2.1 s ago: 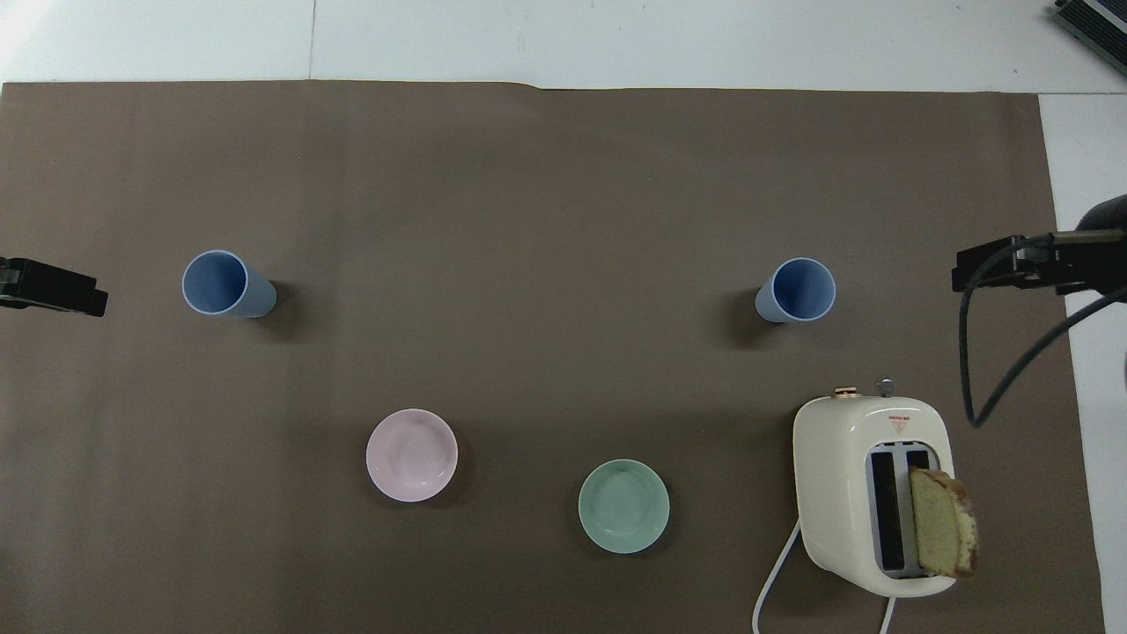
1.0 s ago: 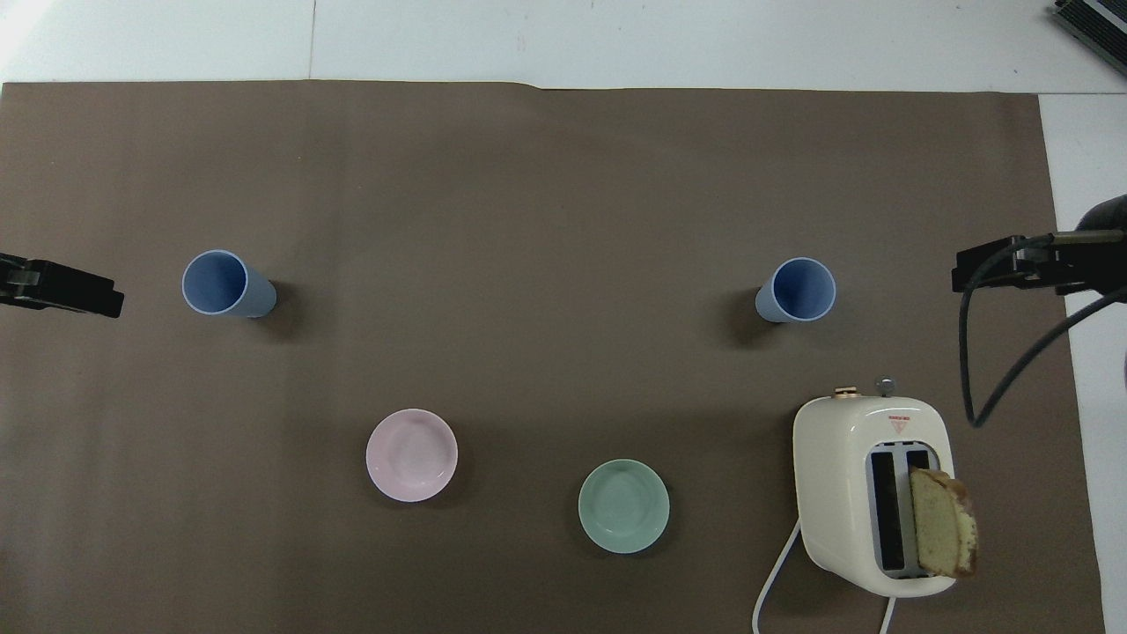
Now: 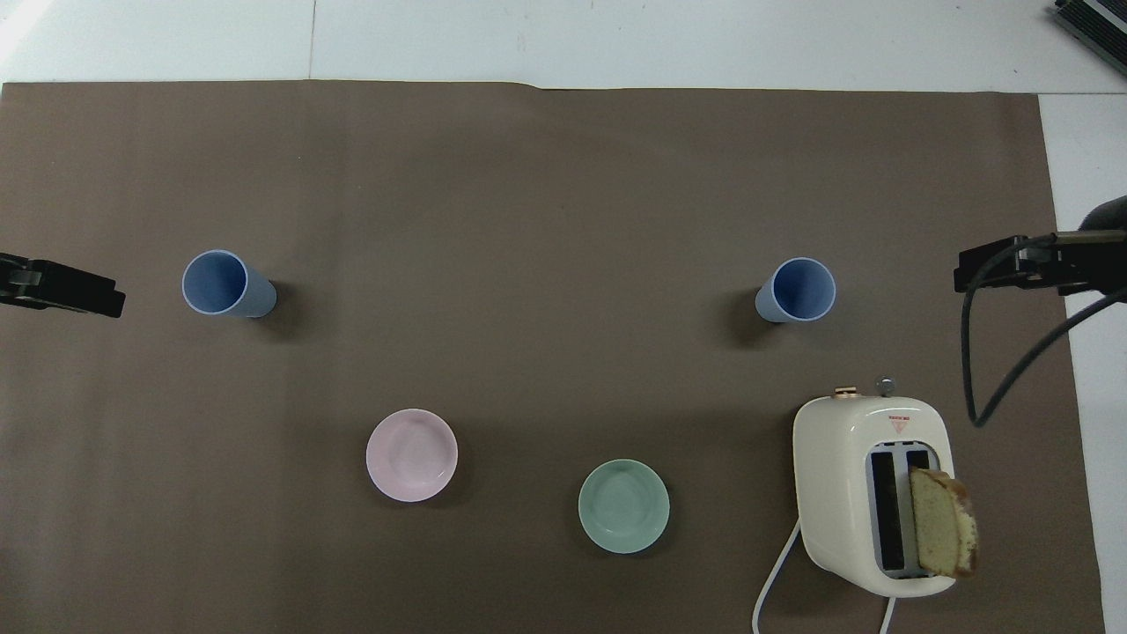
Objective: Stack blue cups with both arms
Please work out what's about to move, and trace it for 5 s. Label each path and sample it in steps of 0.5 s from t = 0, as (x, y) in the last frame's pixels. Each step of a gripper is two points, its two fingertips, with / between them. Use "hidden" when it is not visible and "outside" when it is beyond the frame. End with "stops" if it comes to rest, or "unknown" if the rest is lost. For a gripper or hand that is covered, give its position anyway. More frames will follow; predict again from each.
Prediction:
robot's left gripper: (108, 302)/(6, 289) (109, 302)/(7, 289) (109, 302)/(8, 289) (109, 301)/(8, 288) (108, 294)/(6, 281) (108, 291)/(6, 278) (109, 291)/(7, 278) (119, 287)/(21, 275) (152, 285)/(64, 277) (174, 281)/(94, 277) (199, 277)/(129, 275)

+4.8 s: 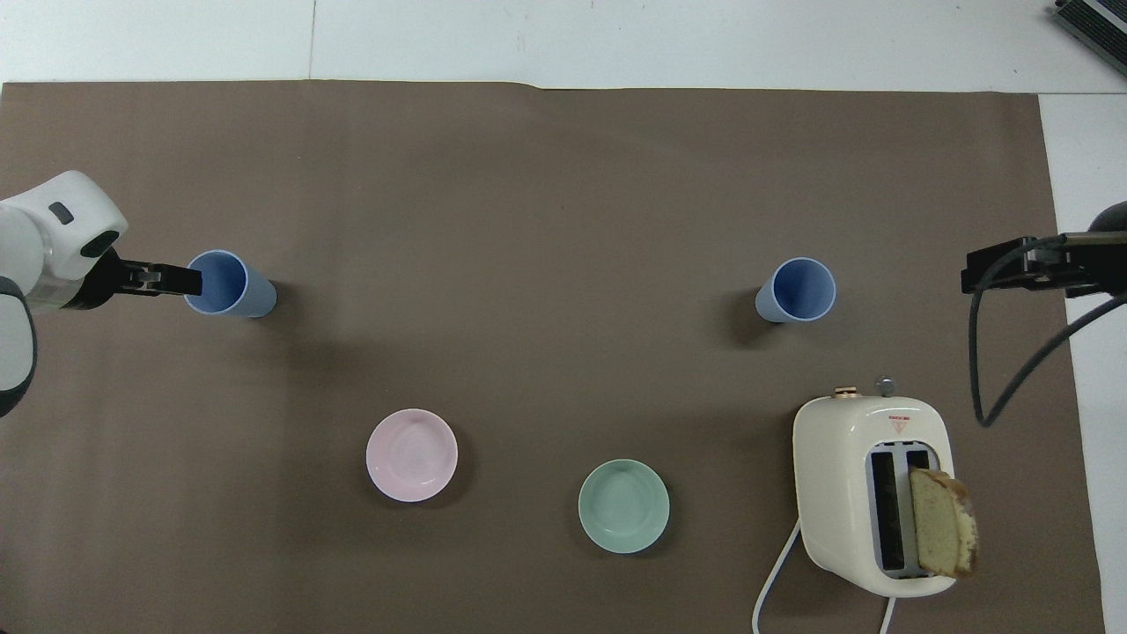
blue cup: (227, 285) (227, 285) (227, 285) (225, 282) (334, 280) (436, 304) (488, 320) stops
robot's left gripper: (189, 282)/(114, 279) (207, 277)/(145, 277) (203, 288)/(183, 288) (194, 277)/(191, 277) (308, 275)/(305, 275) (420, 301)/(416, 301) (472, 320)/(469, 320) (492, 314)/(442, 317) (397, 298)/(321, 298) (260, 294)/(172, 287) (100, 279)/outside
robot's right gripper: (1059, 288)/(963, 283) (1059, 288)/(963, 283) (1059, 288)/(963, 283) (1059, 288)/(963, 283) (1059, 288)/(963, 283) (1059, 288)/(963, 283) (1056, 290)/(961, 286) (1038, 286)/(946, 282) (966, 283)/(888, 279) (891, 284)/(824, 281) (846, 289)/(794, 288)

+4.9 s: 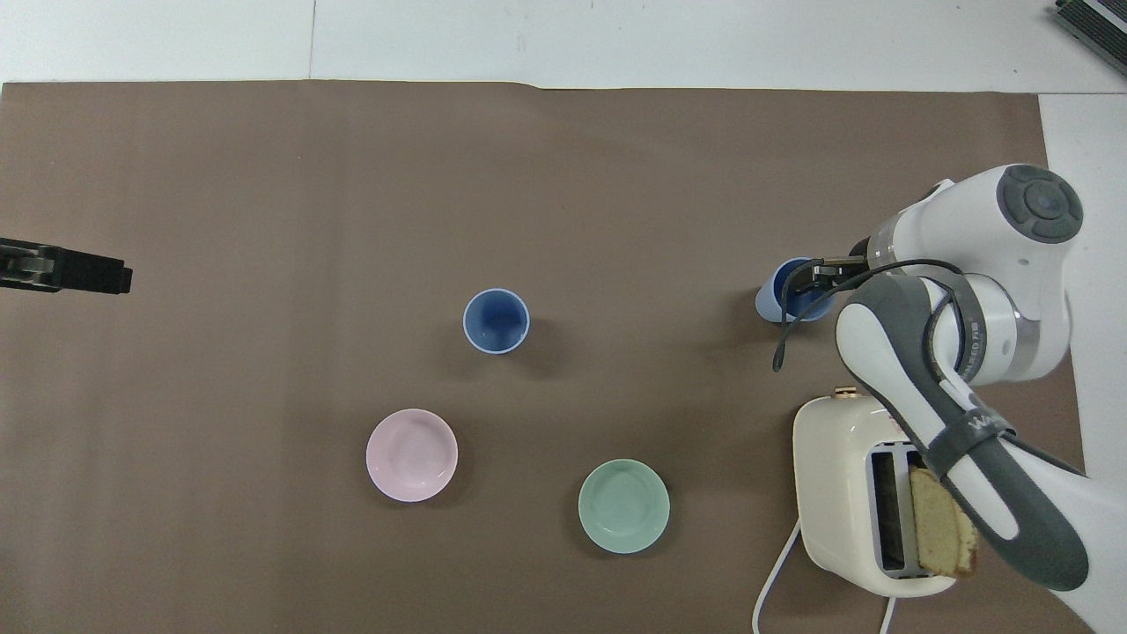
blue cup: (796, 291) (791, 289) (777, 281) (644, 268) (534, 274) (490, 298) (485, 305) (483, 309) (490, 315) stops
robot's left gripper: (120, 277)/(18, 267) (82, 286)/outside (81, 289)/outside stops
robot's right gripper: (855, 289)/(797, 287) (814, 287)/(804, 287) (780, 263)/(778, 263) (659, 259)/(656, 258) (570, 283)/(566, 283) (532, 301)/(529, 301) (523, 303)/(520, 303) (521, 305)/(518, 305) (529, 313)/(523, 313) (555, 313)/(498, 311) (680, 266)/(596, 261)

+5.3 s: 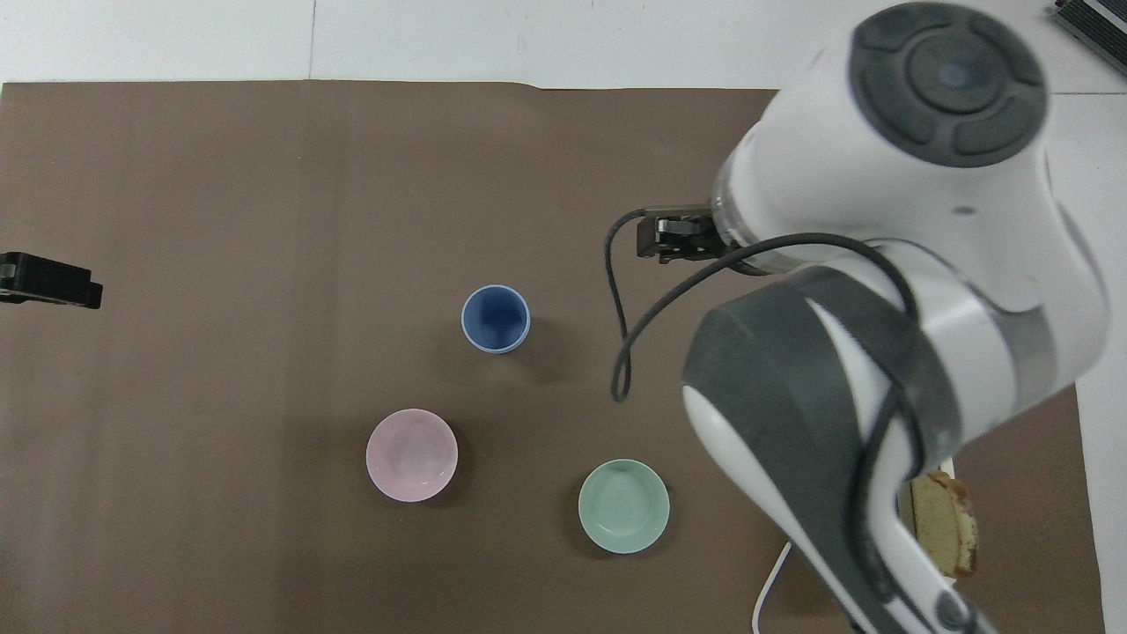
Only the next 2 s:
robot's right gripper: (799, 252)/(705, 250) (996, 256)/(890, 262) (1007, 284)/(911, 289) stops

